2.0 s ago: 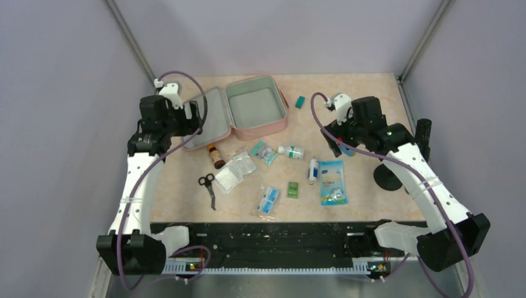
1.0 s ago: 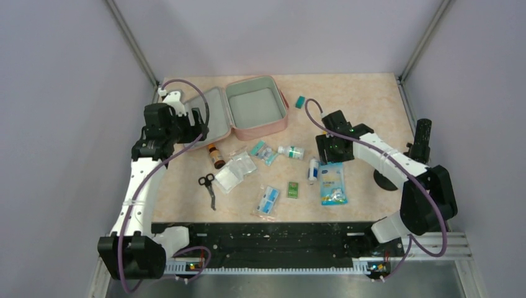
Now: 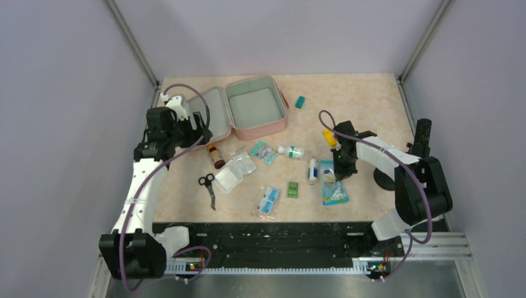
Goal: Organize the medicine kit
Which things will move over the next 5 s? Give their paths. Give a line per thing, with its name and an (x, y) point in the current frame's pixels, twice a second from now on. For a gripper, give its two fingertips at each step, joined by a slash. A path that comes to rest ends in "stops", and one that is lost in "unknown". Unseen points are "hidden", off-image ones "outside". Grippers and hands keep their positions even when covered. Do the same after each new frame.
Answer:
large light-blue packet: (333, 183) (324, 144) (292, 98) (262, 86) (251, 83) (245, 87) (247, 94) (251, 101) stops
robot's left gripper: (192, 135)/(211, 133) (213, 125)/(229, 125) (206, 115)/(223, 117) (177, 115)/(198, 122) (168, 125)/(189, 133) (166, 125)/(187, 133) (165, 126)/(187, 135) (170, 126)/(193, 136) (211, 140)/(225, 145) (227, 160)/(237, 167) (229, 167)/(232, 169)
robot's right gripper: (338, 179)/(338, 179) (329, 140)/(329, 140) (295, 90)/(295, 90) (266, 83)/(266, 83) (255, 89)/(255, 89) (249, 91)/(249, 91) (251, 93)/(253, 96) (247, 86)/(255, 104) (262, 89)/(276, 91) (304, 131)/(318, 125) (307, 134)/(322, 126)

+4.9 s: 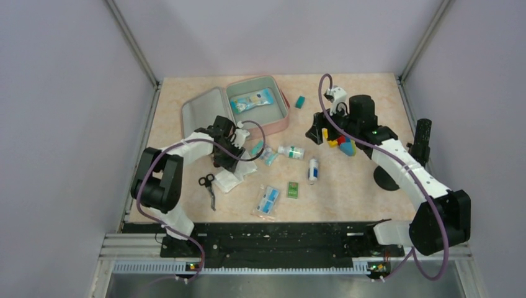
large white gauze packet: (228, 178) (242, 176) (244, 175) (244, 175) (245, 177) (251, 123) (245, 97) (259, 97) (266, 103) stops
black scissors: (209, 189) (218, 186) stops
robot's left gripper: (228, 166)/(234, 171) (234, 160)/(234, 160) (240, 121)/(248, 127) (234, 163)/(241, 167) (239, 170)/(239, 170) (244, 117)/(244, 117) (239, 91)/(239, 91) (255, 96)/(255, 96) (250, 96)/(262, 90) (243, 94)/(256, 94) (227, 147)/(242, 150)
robot's right gripper: (307, 134)/(322, 126) (309, 135)/(324, 126) (310, 136)/(326, 127) (310, 136)/(325, 128) (311, 139)/(326, 131) (312, 140)/(328, 132) (313, 140)/(329, 132) (318, 147)/(334, 138) (316, 141)/(331, 132) (316, 142)/(333, 132) (314, 148)/(330, 139)

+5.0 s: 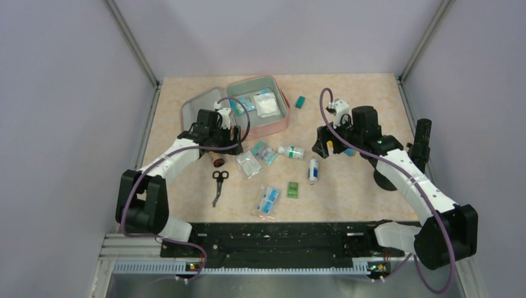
small clear bag of white pads: (248, 164) (249, 165) (255, 161) (260, 133) (254, 103) (250, 110) (246, 114) stops
robot's left gripper: (226, 148)/(242, 150) (230, 156)/(244, 158) (242, 158)/(242, 158) (251, 121)/(251, 121) (248, 96)/(248, 96) (240, 100)/(240, 100) (225, 98)/(235, 102) (221, 78)/(235, 81) (199, 131)/(209, 125) (189, 127)/(199, 120) (192, 128)/(202, 122)
robot's right gripper: (314, 148)/(329, 139) (314, 149)/(329, 140) (314, 150)/(330, 141) (314, 150)/(329, 141) (315, 157)/(330, 148) (316, 157)/(331, 148) (315, 154)/(330, 144) (293, 153)/(298, 136) (269, 159)/(274, 147) (261, 167)/(268, 154) (265, 159)/(266, 156)

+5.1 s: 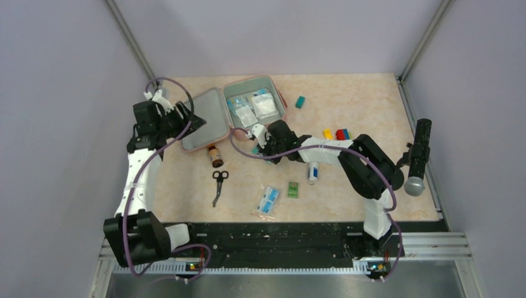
small teal-edged packet: (264, 152) (255, 116) (255, 94) (260, 83) (259, 89) stops
robot's left gripper: (195, 126)/(205, 121) (206, 123)/(216, 120) (208, 129)/(218, 127) (205, 137)/(216, 136) (206, 138)/(217, 136) (219, 141)/(230, 142) (249, 173)/(256, 178) (262, 181)/(266, 186) (263, 182)/(266, 186) (261, 187)/(261, 187) (261, 156)/(261, 156)
robot's right gripper: (265, 158)/(265, 158) (259, 128)/(259, 128) (252, 94)/(252, 94) (258, 83)/(260, 81) (253, 88)/(260, 83) (273, 125)/(280, 112) (295, 153)/(303, 140) (302, 152)/(311, 139) (304, 151)/(313, 138) stops

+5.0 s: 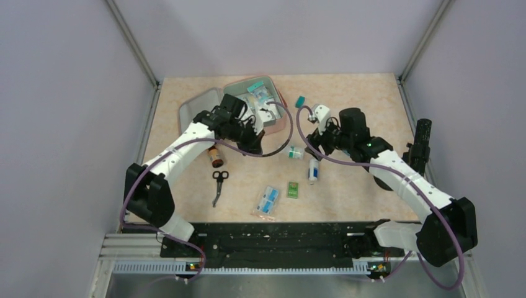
clear bag of blue wipes: (268, 201) (268, 201) (268, 200) (273, 194) (265, 141) (243, 83) (241, 90) (241, 100) stops
robot's left gripper: (261, 153)/(261, 153) (254, 182)/(261, 189) (260, 192)/(273, 204) (269, 188)/(271, 190) (262, 136)/(262, 136) (235, 75)/(235, 75) (241, 90)/(241, 90) (232, 95)/(243, 93) (220, 82)/(238, 84) (223, 114)/(240, 114) (221, 114)/(238, 113)
robot's right gripper: (307, 149)/(317, 136) (313, 141)/(327, 131) (315, 133)/(331, 125) (318, 135)/(333, 127) (317, 131)/(333, 122) (315, 125)/(329, 114) (305, 117)/(318, 107) (302, 122)/(315, 113) (299, 134)/(306, 121) (288, 154)/(289, 140) (291, 158)/(293, 145)

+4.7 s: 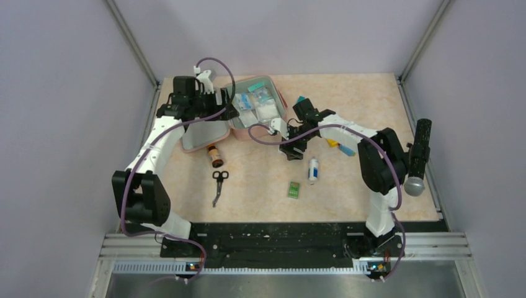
white bottle with blue label: (313, 170) (313, 170) (313, 170) (313, 170) (314, 170) (310, 137) (291, 93) (275, 83) (270, 84) (256, 85) (245, 88)
robot's left gripper: (221, 114)/(238, 113) (223, 113)/(239, 112) (223, 114)/(240, 112) (224, 116)/(240, 114) (224, 116)/(240, 114) (230, 115)/(244, 114) (259, 95)/(270, 100) (271, 97)/(279, 100) (275, 93)/(278, 95) (257, 89)/(260, 90) (242, 94)/(247, 93)
robot's right gripper: (288, 159)/(290, 146) (292, 156)/(293, 147) (291, 157)/(293, 147) (302, 146)/(313, 135) (309, 169)/(320, 165) (309, 146)/(315, 145) (288, 85)/(291, 84) (270, 84)/(273, 83) (268, 86)/(274, 83) (286, 87)/(300, 83) (300, 107)/(317, 102)

